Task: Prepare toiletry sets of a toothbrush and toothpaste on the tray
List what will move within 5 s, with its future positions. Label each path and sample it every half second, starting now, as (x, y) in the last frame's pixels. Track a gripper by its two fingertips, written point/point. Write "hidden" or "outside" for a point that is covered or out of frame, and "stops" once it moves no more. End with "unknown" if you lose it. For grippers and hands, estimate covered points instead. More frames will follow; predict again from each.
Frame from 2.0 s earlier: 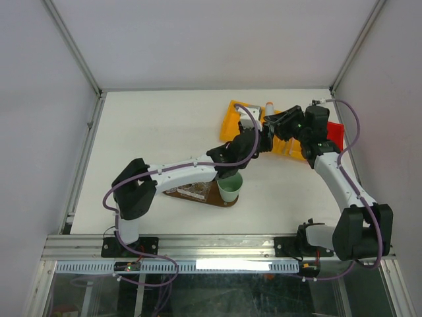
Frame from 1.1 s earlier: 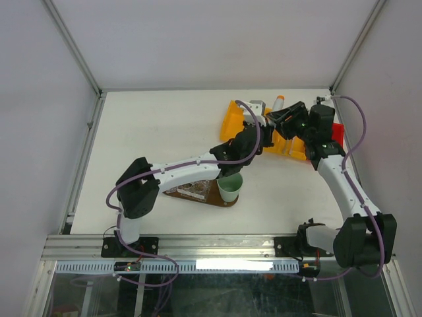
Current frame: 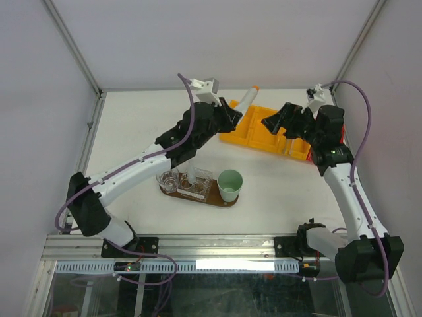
white toothpaste tube with orange cap: (244, 105) (233, 107) (232, 128) (232, 139) (231, 142) (229, 143) (228, 141) (229, 135) (230, 129) stops
robot's left gripper: (241, 114)/(241, 114) (220, 115)/(221, 115) (217, 137)/(218, 137) (216, 147)/(216, 147) (211, 147)/(212, 147) (211, 147)/(212, 151) (201, 139)/(209, 145) (200, 132)/(202, 131) (207, 120)/(209, 118) (209, 117)/(211, 116) (210, 117)/(211, 117)
robot's right gripper: (263, 120)/(280, 122) (256, 128)/(268, 126) (257, 128)/(262, 124) (251, 142)/(251, 134) (251, 146)/(249, 140) (249, 149)/(249, 145) (249, 140)/(249, 138) (252, 133)/(252, 132) (250, 134)/(250, 133) (250, 134)/(249, 133) (249, 137)/(249, 137)

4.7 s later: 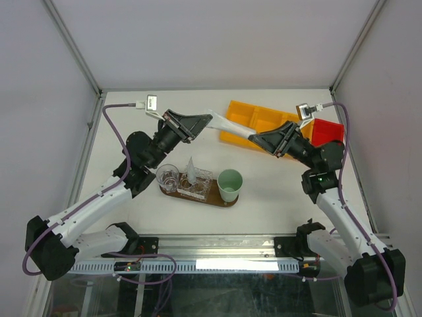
white toothpaste tube with orange cap: (230, 127) (227, 131) (218, 132) (209, 143) (205, 159) (204, 164) (202, 166) (201, 165) (200, 165) (200, 166) (200, 169)
robot's left gripper: (210, 115)/(211, 115) (208, 118)/(208, 118) (202, 118)/(203, 118) (193, 126)/(193, 126) (196, 143)/(197, 143) (196, 146)/(197, 146) (199, 149)/(199, 149) (199, 151)/(199, 151) (199, 149)/(199, 149) (199, 150)/(200, 150) (200, 153)/(200, 153)
robot's right gripper: (249, 135)/(249, 135) (248, 137)/(251, 137) (249, 138)/(261, 136) (257, 131)/(275, 129) (260, 133)/(279, 131) (261, 134)/(280, 131) (263, 135)/(283, 132) (269, 135)/(290, 131) stops

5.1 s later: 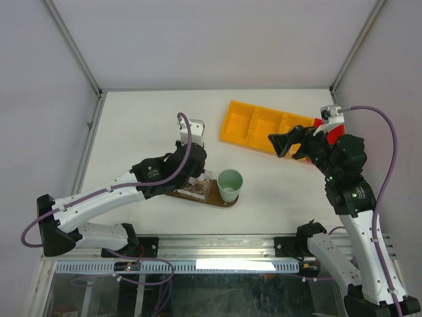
robot's left gripper: (200, 154)/(200, 154) (200, 157)/(200, 157) (201, 160)/(202, 160) (201, 160)/(202, 161) (199, 161)/(204, 162) (196, 158)/(209, 160) (194, 146)/(214, 150) (177, 123)/(204, 125) (152, 99)/(181, 98) (139, 95)/(167, 92) (124, 100)/(152, 96)
robot's right gripper: (270, 135)/(292, 131) (271, 135)/(293, 131) (271, 135)/(293, 132) (271, 136)/(293, 132) (271, 136)/(293, 132) (271, 137)/(292, 133) (270, 137)/(292, 133) (270, 137)/(292, 134) (270, 139)/(291, 136) (266, 139)/(286, 137) (260, 139)/(279, 139)

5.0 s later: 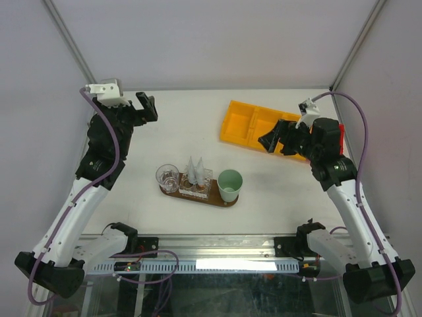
pink toothbrush: hidden (293, 142) (293, 142) (293, 142) (293, 142) (293, 142) (293, 142) (300, 134) (300, 129) (296, 125) (286, 121)
robot's left gripper: (124, 100)/(152, 96) (128, 99)/(155, 97) (130, 99)/(157, 97) (130, 99)/(157, 97) (132, 99)/(159, 98) (131, 99)/(158, 97) (133, 100)/(159, 98) (135, 100)/(161, 98) (137, 101)/(163, 99) stops
robot's right gripper: (260, 139)/(279, 139) (267, 136)/(287, 139) (287, 137)/(296, 140) (295, 141)/(301, 144) (291, 140)/(296, 143) (291, 146)/(295, 147) (292, 145)/(293, 145) (297, 138)/(298, 139) (297, 134)/(298, 134) (291, 135)/(292, 135) (289, 125)/(289, 125)

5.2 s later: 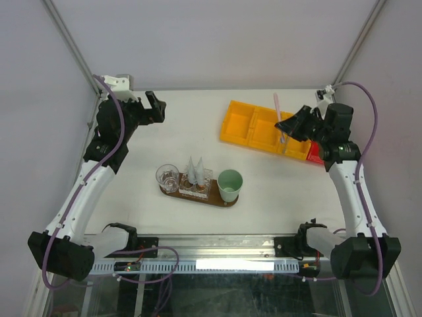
pink toothbrush: (279, 118) (246, 116) (235, 121) (230, 127) (234, 134) hidden (240, 135) (240, 135) (240, 135) (233, 135) (224, 138)
robot's left gripper: (140, 104)/(164, 103) (149, 104)/(172, 104) (164, 109)/(183, 112) (202, 136)/(220, 143) (228, 141)/(246, 150) (232, 136)/(244, 145) (236, 143)/(242, 148) (237, 140)/(241, 144) (238, 140)/(242, 144) (237, 141)/(238, 142) (216, 146)/(218, 147)
robot's right gripper: (276, 124)/(277, 125) (242, 122)/(243, 123) (230, 122)/(231, 122) (226, 132)/(227, 133) (232, 133)/(232, 134) (237, 134)/(237, 136) (237, 134)/(237, 135) (237, 134)/(237, 135) (237, 133)/(237, 134) (239, 125)/(244, 140) (253, 131)/(273, 129)

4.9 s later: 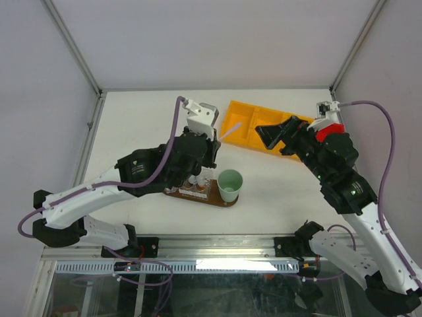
pink toothbrush: (224, 135) (225, 158) (228, 165) (229, 164) (230, 162) (230, 164) (229, 165) (228, 166) (218, 167) (196, 172) (178, 177)
robot's left gripper: (218, 143)/(219, 144) (217, 162)/(219, 163) (219, 169)/(220, 169) (214, 164)/(226, 168) (210, 160)/(228, 165) (215, 159)/(225, 162) (216, 160)/(221, 162) (216, 162)/(220, 163) (214, 164)/(215, 165) (177, 168)/(179, 169) (165, 176)/(167, 176)
robot's right gripper: (256, 127)/(275, 130) (234, 173)/(240, 153) (232, 170)/(233, 159) (231, 163)/(231, 163) (232, 162)/(232, 161) (231, 167)/(231, 166) (231, 167)/(231, 167) (231, 167)/(231, 167) (231, 176)/(236, 147) (246, 150)/(265, 127) (258, 135)/(282, 121)

